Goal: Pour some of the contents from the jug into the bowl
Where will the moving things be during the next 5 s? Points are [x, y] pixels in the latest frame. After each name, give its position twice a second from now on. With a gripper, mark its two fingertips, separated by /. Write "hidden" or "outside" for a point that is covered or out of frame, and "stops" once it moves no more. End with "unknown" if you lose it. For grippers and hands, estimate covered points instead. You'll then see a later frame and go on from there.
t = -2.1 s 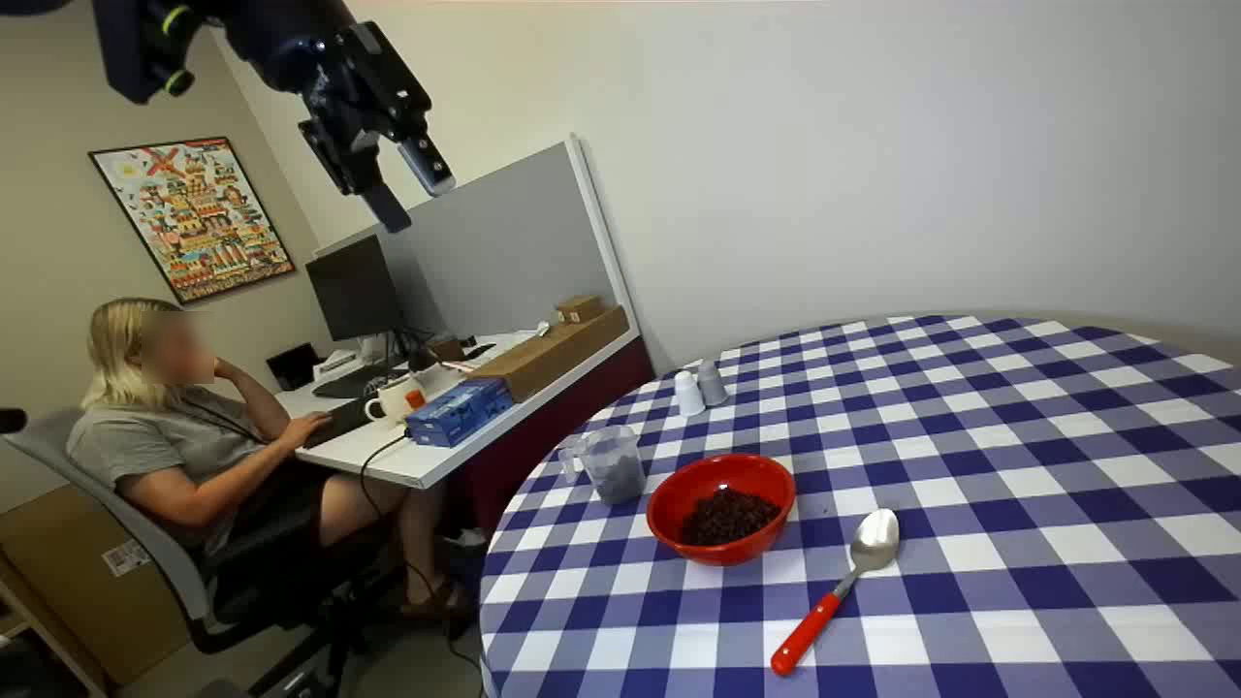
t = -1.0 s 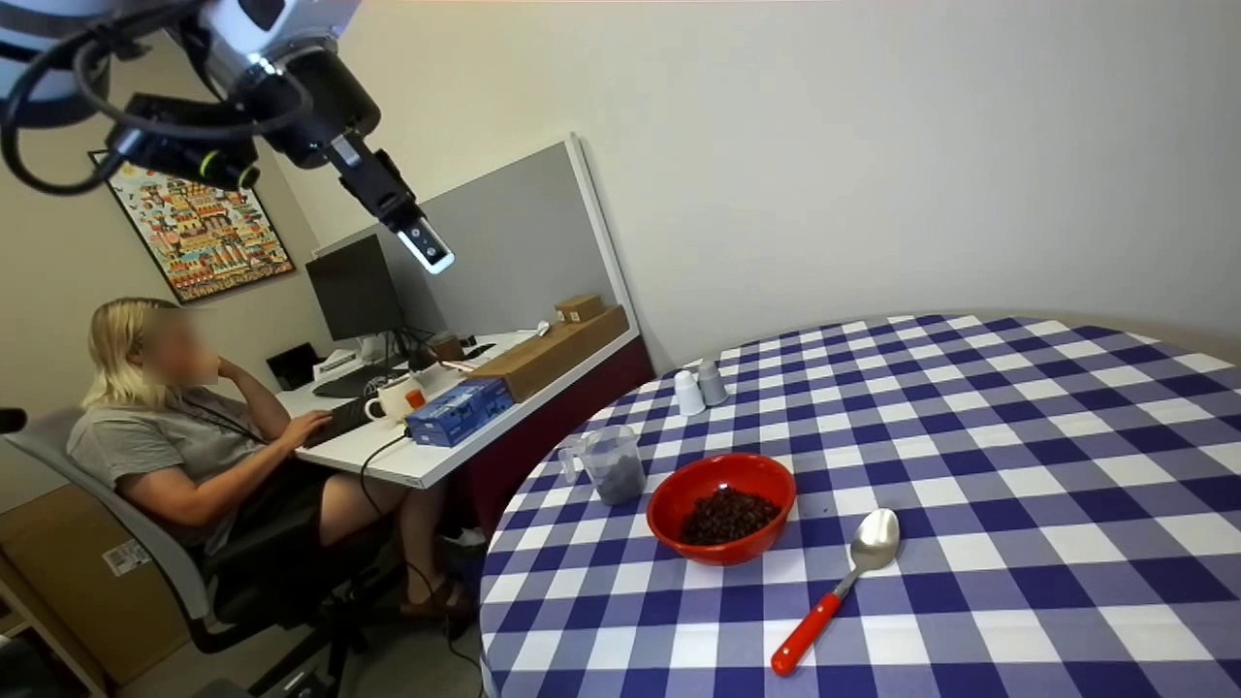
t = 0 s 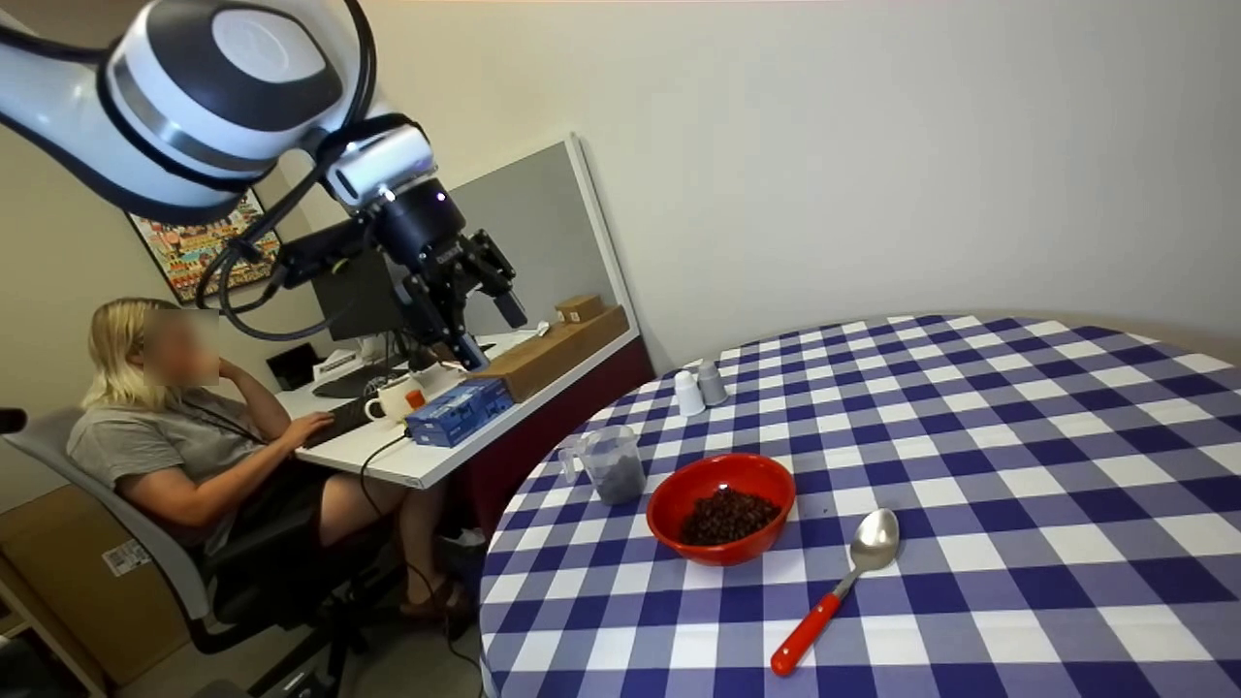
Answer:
clear plastic measuring jug: [611, 465] [611, 465] [611, 465] [611, 465] [611, 465] [611, 465] [611, 466] [611, 469] [618, 468] [626, 450] [634, 429]
gripper: [486, 367]/[521, 326] [497, 376]/[528, 337] [537, 381]/[566, 344] [572, 394]/[599, 358] [553, 420]/[579, 383] [553, 443]/[577, 406] [561, 464]/[580, 432] [571, 462]/[578, 450] [577, 461]/[584, 449] [586, 446]/[591, 434] [585, 425]/[589, 413]

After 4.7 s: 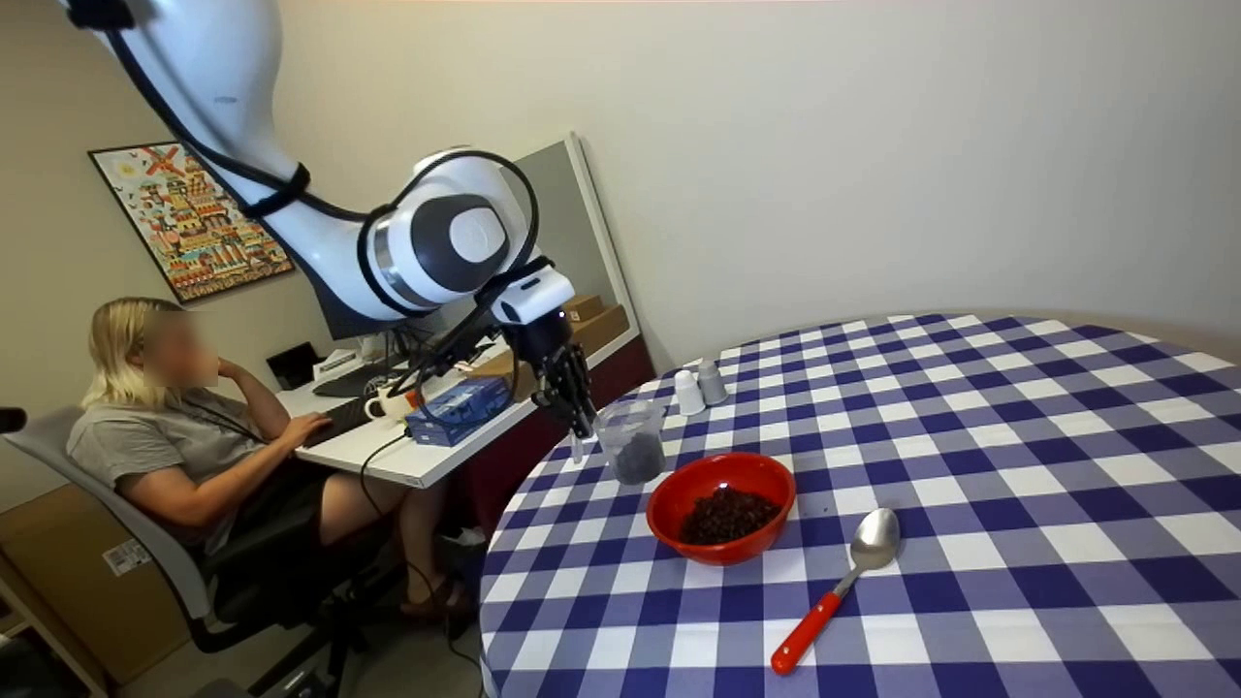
clear plastic measuring jug: [628, 442] [636, 423] [644, 404] [645, 384] [639, 370] [628, 385] [622, 409] [652, 417] [679, 421] [704, 421] [730, 421]
gripper: [587, 437]/[592, 425] [590, 418]/[592, 408] [612, 401]/[605, 394] [612, 384]/[595, 382] [617, 366]/[593, 367] [618, 374]/[593, 373] [587, 419]/[559, 420] [638, 395]/[608, 402] [679, 407]/[652, 419] [717, 394]/[691, 412] [715, 379]/[697, 401]

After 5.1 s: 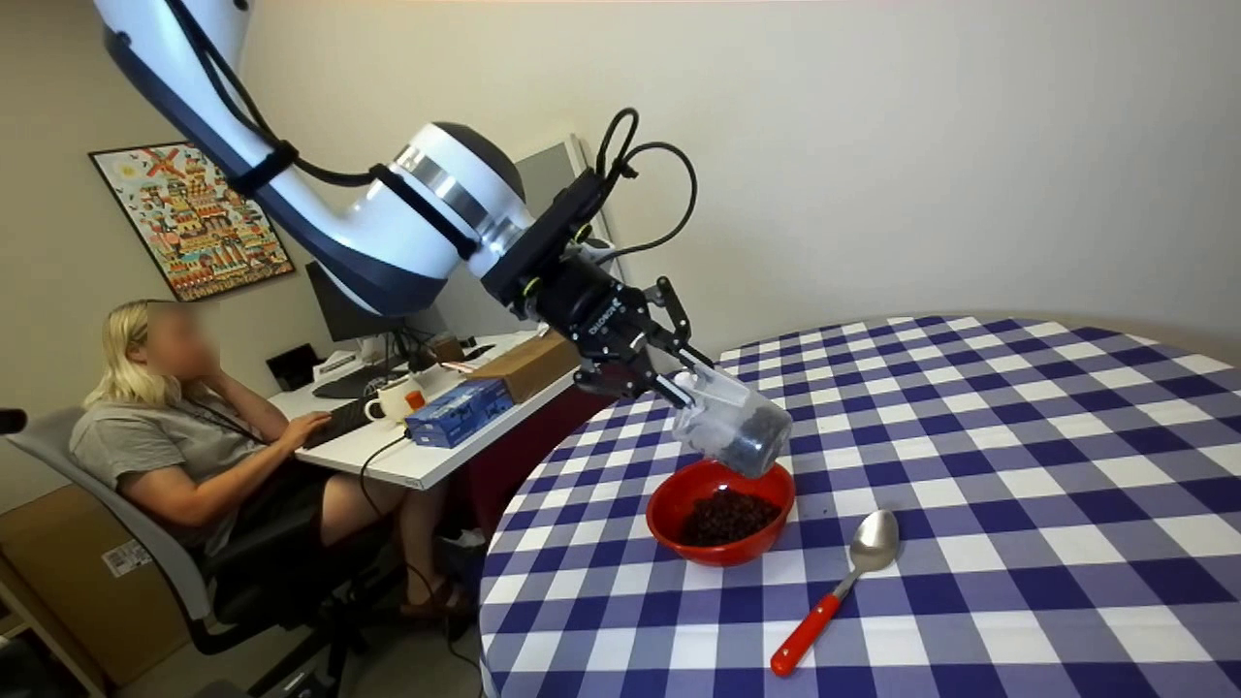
clear plastic measuring jug: [733, 421] [737, 411] [740, 402] [740, 389] [735, 375] [737, 368] [744, 364] [749, 362] [751, 360] [755, 381] [743, 402]
gripper: [714, 377]/[696, 399] [701, 375]/[689, 398] [710, 374]/[700, 397] [703, 354]/[698, 377] [695, 343]/[693, 365] [695, 335]/[695, 357] [700, 336]/[701, 357] [704, 335]/[706, 356] [705, 332]/[707, 352] [707, 344]/[709, 366] [707, 397]/[703, 421]

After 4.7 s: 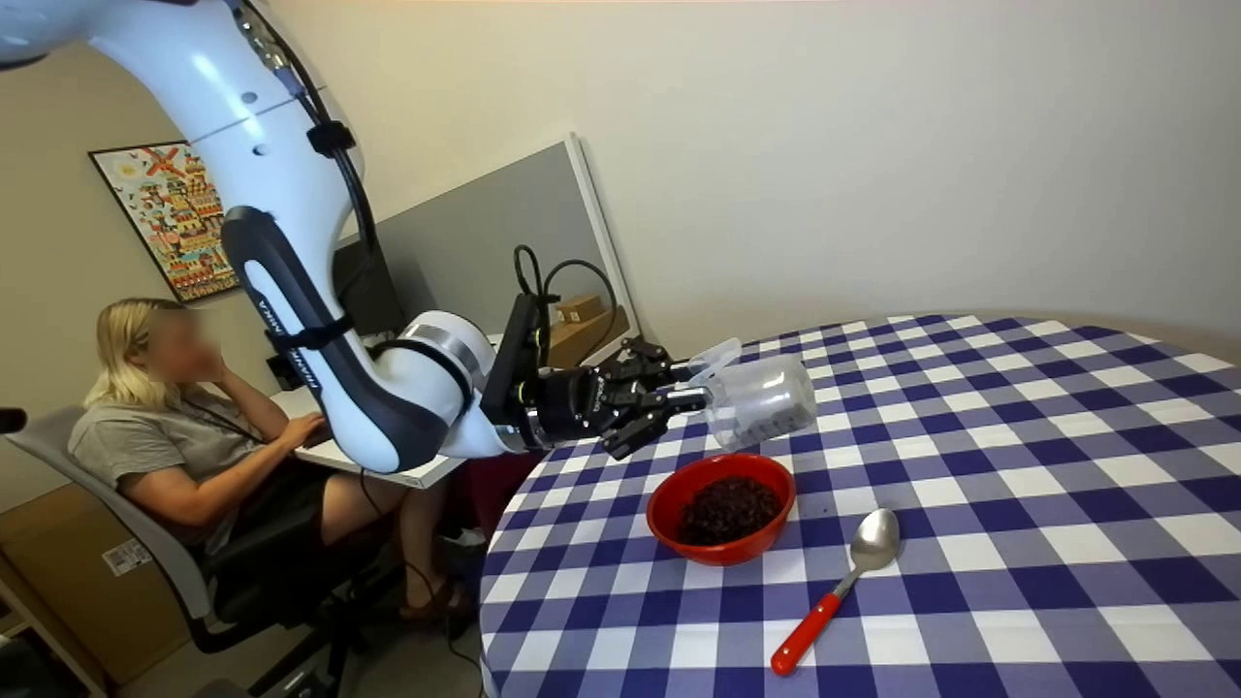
clear plastic measuring jug: [756, 397] [732, 406] [708, 414] [673, 413] [630, 407] [588, 401] [589, 426] [598, 454] [601, 473] stops
gripper: [709, 368]/[708, 391] [706, 404]/[700, 428] [688, 396]/[675, 420] [634, 351]/[614, 369] [575, 362]/[557, 371] [569, 393]/[552, 394] [580, 432]/[562, 431] [590, 455]/[572, 454] [594, 483]/[576, 483] [607, 482]/[564, 482] [626, 422]/[560, 425]

